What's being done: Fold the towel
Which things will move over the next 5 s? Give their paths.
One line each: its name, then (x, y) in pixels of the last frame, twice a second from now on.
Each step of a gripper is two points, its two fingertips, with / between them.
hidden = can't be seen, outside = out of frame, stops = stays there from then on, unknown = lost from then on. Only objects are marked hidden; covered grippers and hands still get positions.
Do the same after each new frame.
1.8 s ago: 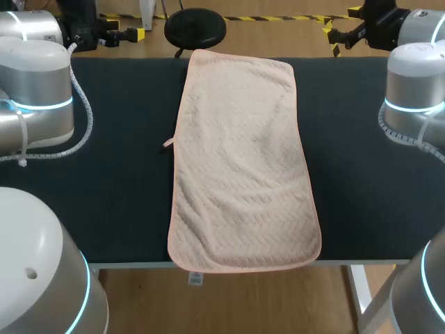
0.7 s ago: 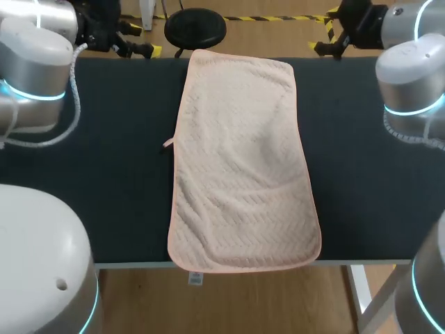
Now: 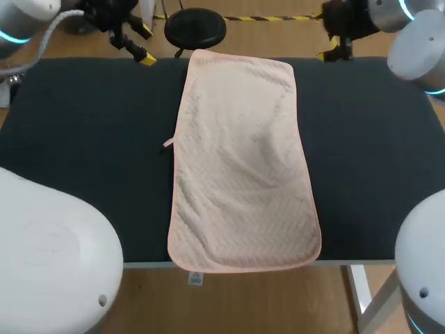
robot's left gripper: (152, 38)/(155, 61) (184, 69)/(176, 90) (187, 82)/(184, 103) (186, 89)/(184, 110) (187, 88)/(188, 109) (197, 106)/(194, 128) (195, 116)/(193, 137) (193, 121)/(192, 143) (194, 128)/(193, 150) (195, 130)/(193, 151) (195, 136)/(195, 141)
robot's right gripper: (316, 57)/(314, 22) (301, 83)/(287, 53) (300, 99)/(286, 73) (298, 102)/(288, 75) (297, 104)/(292, 77) (293, 113)/(298, 90) (290, 130)/(290, 108) (289, 142)/(286, 122) (289, 147)/(286, 127) (289, 147)/(286, 127) (291, 141)/(290, 135)

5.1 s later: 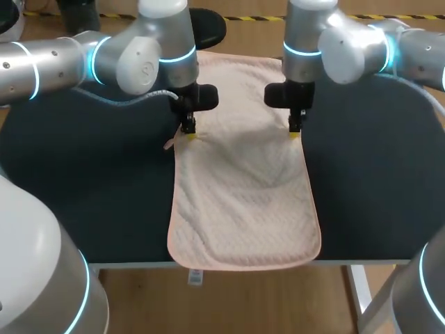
pink towel: (243, 165) (242, 159) (240, 135) (238, 83) (236, 64) (236, 52) (238, 87) (237, 104) (236, 120) (236, 123) (235, 126)
robot's left gripper: (194, 137)/(194, 138) (194, 120)/(194, 120) (192, 77)/(192, 77) (186, 14)/(186, 14) outside (183, 2)/(183, 2) (182, 56)/(182, 57) (179, 76)/(179, 77) (178, 104)/(178, 104) (185, 110)/(185, 111) (186, 110)/(186, 110)
robot's right gripper: (292, 140)/(291, 136) (293, 125)/(293, 125) (301, 82)/(301, 82) (304, 18)/(304, 17) outside (297, 7)/(297, 6) (307, 57)/(307, 56) (303, 72)/(303, 72) (307, 101)/(307, 100) (300, 114)/(300, 113) (296, 114)/(296, 113)

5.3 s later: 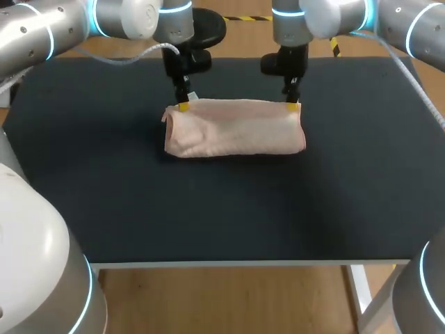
robot's left gripper: (185, 110)/(185, 110) (183, 103)/(185, 109) (168, 87)/(169, 102) (163, 87)/(160, 106) (163, 86)/(157, 103) stops
robot's right gripper: (293, 113)/(293, 112) (293, 115)/(297, 108) (298, 104)/(305, 90) (305, 106)/(312, 90) (305, 111)/(307, 92) (317, 94)/(325, 83) (312, 104)/(322, 102) (311, 97)/(318, 106) (309, 103)/(315, 116) (304, 115)/(311, 132) (295, 118)/(303, 134)

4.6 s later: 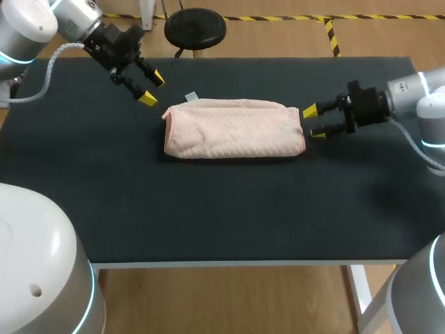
pink towel: (234, 129) (234, 129) (234, 129) (234, 129) (234, 128) (225, 125) (213, 124) (201, 126) (197, 128) stops
robot's right gripper: (302, 117)/(309, 133) (294, 119)/(302, 135) (288, 122)/(296, 138) (277, 121)/(285, 138) (281, 121)/(284, 128) (271, 112)/(271, 113) (231, 96)/(231, 97) (197, 101)/(197, 102) (180, 100)/(182, 109) (180, 80)/(184, 99) (207, 96)/(215, 113)

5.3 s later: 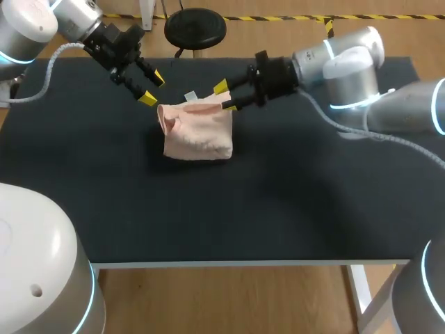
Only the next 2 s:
robot's right gripper: (213, 93)/(220, 108) (211, 112)/(212, 114) (196, 94)/(196, 94) (192, 93)/(192, 93) (182, 90)/(182, 90)

